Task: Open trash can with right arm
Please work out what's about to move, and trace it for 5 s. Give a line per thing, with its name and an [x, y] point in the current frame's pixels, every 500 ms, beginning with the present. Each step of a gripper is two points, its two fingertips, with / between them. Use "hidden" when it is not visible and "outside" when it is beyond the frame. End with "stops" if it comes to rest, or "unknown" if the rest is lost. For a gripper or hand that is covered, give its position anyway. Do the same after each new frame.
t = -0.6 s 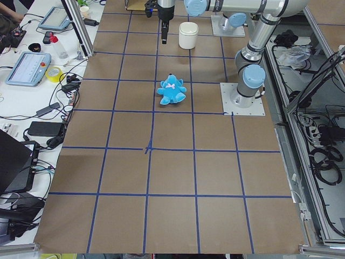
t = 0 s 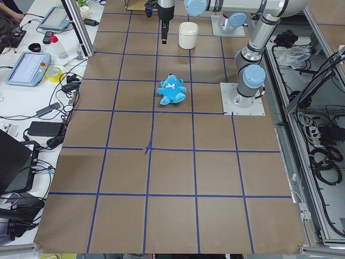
right gripper: [188, 5]/[188, 4] [188, 6]/[188, 5] [188, 7]/[188, 7] [188, 15]/[188, 14] [188, 22]/[188, 21] [188, 22]/[188, 21] [188, 17]/[188, 16] [188, 11]/[188, 11] [188, 5]/[188, 5] stops

